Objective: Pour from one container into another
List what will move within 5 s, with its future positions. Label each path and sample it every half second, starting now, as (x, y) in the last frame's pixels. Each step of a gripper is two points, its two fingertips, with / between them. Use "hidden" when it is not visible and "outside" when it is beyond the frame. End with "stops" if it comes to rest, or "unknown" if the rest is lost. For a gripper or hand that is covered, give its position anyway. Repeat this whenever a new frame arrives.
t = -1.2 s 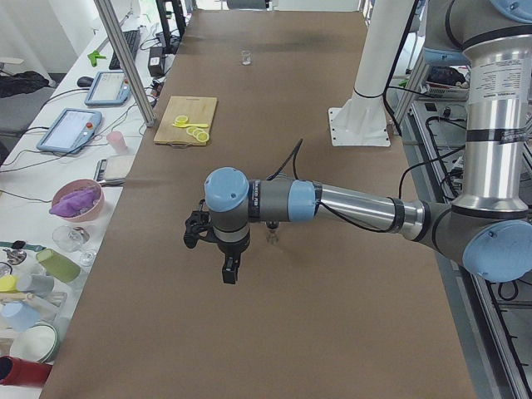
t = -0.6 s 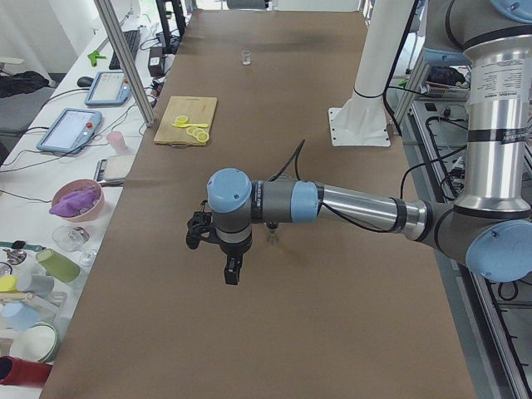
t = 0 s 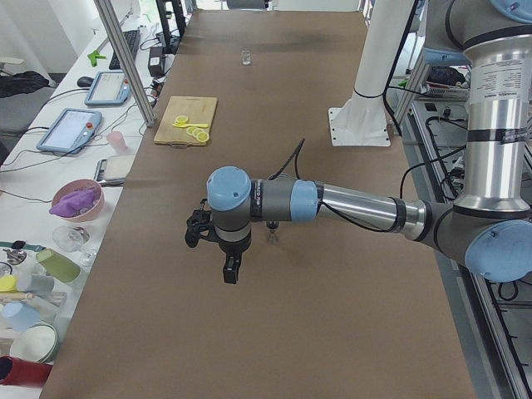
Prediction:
robot's left gripper: (234, 279)/(241, 248) (228, 273)/(237, 243) (223, 270)/(233, 240) (210, 259)/(222, 231) (203, 248)/(215, 220) (204, 239)/(216, 211) (205, 224)/(217, 197) (226, 203)/(234, 177) (234, 198)/(241, 174) (240, 197)/(246, 175) (245, 200)/(250, 178)
robot's right gripper: (268, 9)/(266, 2) (268, 10)/(267, 3) (268, 10)/(267, 3) (266, 10)/(264, 3) (265, 9)/(263, 2) (263, 10)/(260, 3) (259, 15)/(254, 8) (257, 21)/(250, 15) (254, 26)/(244, 20) (253, 30)/(243, 24) (251, 40)/(240, 34)

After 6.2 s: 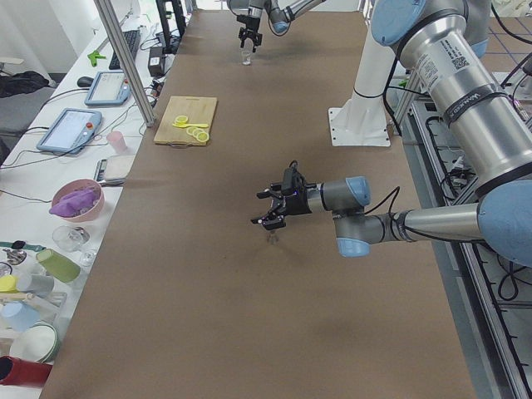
robot's left gripper: (251, 220)/(257, 197) (254, 226)/(260, 204) (256, 228)/(261, 207) (257, 231)/(262, 210) (260, 229)/(265, 209) (262, 233)/(267, 213) (263, 236)/(268, 216) (264, 238)/(268, 218) stops

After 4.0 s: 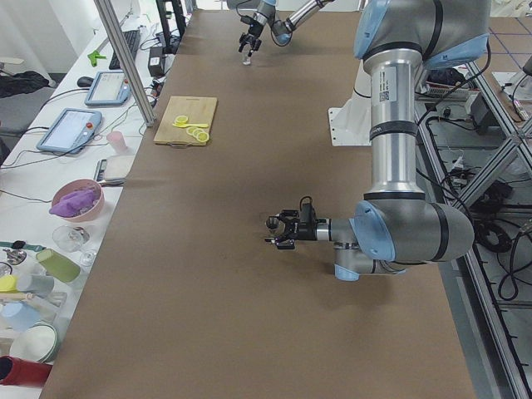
metal jigger: (273, 231) (273, 231) (273, 231) (273, 231) (273, 231) (272, 231) (272, 230) (271, 229) (270, 228) (270, 220) (271, 208)
small clear glass cup: (246, 57) (246, 57) (246, 57) (246, 57) (246, 57) (244, 56) (240, 53) (237, 50) (234, 47) (237, 38) (238, 32)
robot's left gripper: (265, 238)/(269, 219) (265, 240)/(269, 221) (264, 238)/(267, 222) (264, 236)/(266, 224) (263, 235)/(265, 225) (263, 234)/(265, 226) (263, 233)/(265, 226) (263, 232)/(264, 226) (263, 230)/(264, 225) (264, 223)/(265, 218) (264, 210)/(265, 205)
robot's right gripper: (249, 58)/(240, 53) (250, 60)/(242, 56) (251, 63)/(243, 58) (250, 63)/(243, 59) (247, 62)/(241, 58) (246, 61)/(241, 58) (245, 60)/(239, 57) (237, 54)/(232, 51) (236, 51)/(229, 48) (239, 44)/(232, 42) (239, 33)/(232, 31)

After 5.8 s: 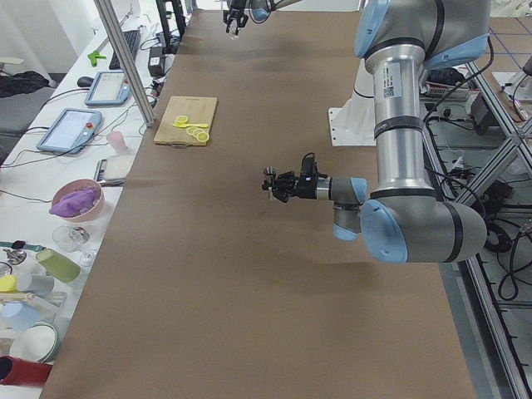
metal jigger: (271, 184) (262, 171) (252, 157) (238, 146) (223, 136) (209, 124) (201, 106) (209, 86) (214, 74) (217, 69) (219, 70)
small clear glass cup: (233, 32) (232, 40) (230, 48) (230, 49) (230, 48) (230, 47) (231, 44) (234, 39) (234, 36) (231, 32) (223, 28)
robot's left gripper: (262, 187)/(264, 183) (255, 175)/(257, 171) (243, 159)/(245, 157) (231, 149)/(233, 147) (215, 138)/(217, 136) (198, 127)/(200, 125) (191, 109)/(193, 108) (200, 88)/(202, 88) (207, 77)/(209, 77) (210, 72)/(211, 72) (212, 73)/(214, 73)
robot's right gripper: (236, 37)/(228, 35) (235, 45)/(226, 44) (233, 56)/(225, 54) (233, 54)/(224, 53) (232, 53)/(223, 50) (233, 54)/(224, 52) (233, 52)/(224, 49) (237, 46)/(228, 44) (236, 44)/(227, 41) (234, 40)/(224, 38) (227, 37)/(217, 34)

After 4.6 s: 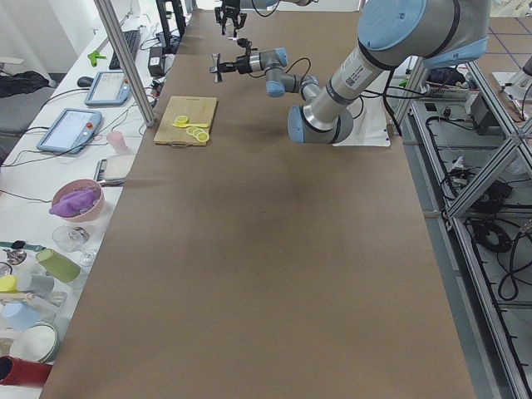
metal jigger: (217, 68) (219, 70) (222, 69) (225, 68) (227, 66) stops
small clear glass cup: (230, 32) (222, 28) (220, 30) (218, 32) (219, 33) (224, 33) (228, 33) (227, 35) stops
robot's left gripper: (210, 71)/(212, 72) (212, 73)/(214, 73) (213, 74)/(215, 73) (216, 73)/(217, 72) (220, 68)/(221, 68) stops
robot's right gripper: (234, 40)/(224, 37) (226, 37)/(216, 34) (220, 36)/(211, 33) (220, 40)/(210, 36) (222, 42)/(213, 39) (229, 40)/(220, 37) (232, 41)/(223, 38) (232, 44)/(223, 41) stops

